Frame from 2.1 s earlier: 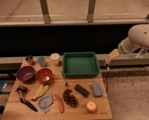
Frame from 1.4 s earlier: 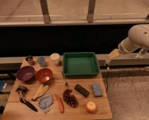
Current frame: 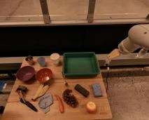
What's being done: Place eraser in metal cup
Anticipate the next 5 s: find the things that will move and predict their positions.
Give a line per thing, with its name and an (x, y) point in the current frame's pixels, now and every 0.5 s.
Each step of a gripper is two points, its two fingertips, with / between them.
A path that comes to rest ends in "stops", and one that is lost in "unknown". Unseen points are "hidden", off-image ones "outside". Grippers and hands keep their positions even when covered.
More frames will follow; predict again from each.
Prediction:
robot's right gripper: (108, 58)/(123, 51) (108, 58)/(123, 51) (107, 59)/(121, 51) (95, 65)/(105, 55) (92, 70)/(101, 60) (88, 73)/(96, 62) (83, 79)/(89, 67) (81, 83)/(86, 72) (80, 84)/(86, 72) (79, 87)/(85, 77) (84, 90)/(92, 80)

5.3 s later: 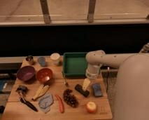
black rectangular eraser: (82, 91) (82, 91) (82, 91) (82, 91) (82, 91) (82, 91) (82, 91) (83, 90) (84, 89) stops
robot's right gripper: (84, 90)/(92, 81) (83, 91)/(90, 81) (81, 92)/(88, 81) (78, 94)/(85, 83) (77, 95)/(84, 84) (78, 95)/(86, 85) (79, 95)/(85, 85) (81, 91)/(83, 88) stops

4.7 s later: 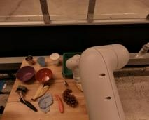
black rectangular eraser: (84, 89) (84, 88) (83, 87) (80, 82) (77, 75) (74, 68) (74, 66) (66, 63) (56, 59) (51, 54) (50, 55)
robot's right gripper: (81, 91)/(83, 88) (81, 90)/(83, 87) (81, 90)/(83, 87) (78, 86)/(80, 83) (75, 77)/(76, 74) (72, 69)/(73, 65) (71, 69)/(73, 65) (68, 67)/(69, 64) (54, 62)/(55, 58) (49, 57)/(50, 54) (51, 59)/(51, 56)

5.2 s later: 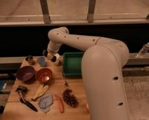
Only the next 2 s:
black rectangular eraser: (50, 56) (48, 54) (44, 53) (42, 51) (44, 48)
robot's right gripper: (48, 59)/(49, 56) (46, 58)/(47, 55) (42, 56)/(43, 52) (40, 54)/(42, 51) (40, 52)/(41, 49)

